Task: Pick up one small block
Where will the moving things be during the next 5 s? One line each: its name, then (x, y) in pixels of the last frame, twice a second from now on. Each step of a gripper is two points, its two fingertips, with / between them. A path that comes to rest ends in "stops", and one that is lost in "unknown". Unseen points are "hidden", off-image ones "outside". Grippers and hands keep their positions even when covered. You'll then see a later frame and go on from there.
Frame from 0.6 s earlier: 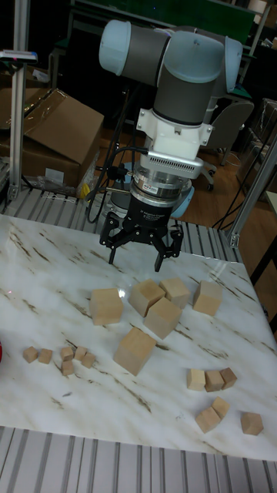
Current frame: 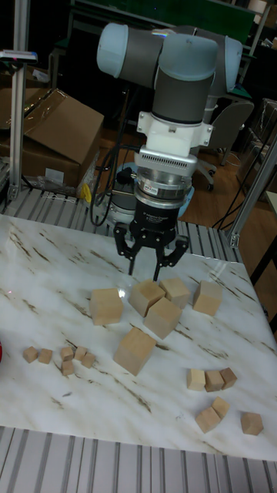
black two-finger gripper: (130, 274)/(155, 280) (137, 276)/(150, 280) (142, 277)/(146, 278) (132, 274)/(135, 275) (119, 270)/(123, 271) (122, 274)/(125, 275) (129, 281)/(132, 281) (127, 285)/(130, 284) (122, 289)/(125, 288) (119, 291)/(121, 289) (119, 293)/(120, 291)

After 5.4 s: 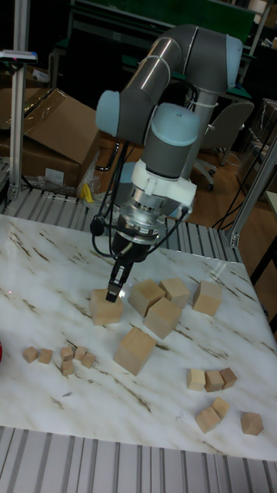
large wooden block: (106, 306) (106, 306) (106, 306) (106, 305) (106, 304) (106, 303) (106, 308) (107, 308) (109, 313) (107, 312) (101, 303)
black two-finger gripper: (111, 301)/(112, 297) (90, 309)/(93, 297) (94, 316)/(93, 300) (100, 316)/(98, 298) (106, 317)/(104, 296) (111, 317)/(108, 295) (108, 313)/(104, 286) (110, 318)/(107, 293) (112, 323)/(111, 300) (109, 322)/(111, 299) (101, 313)/(105, 291)

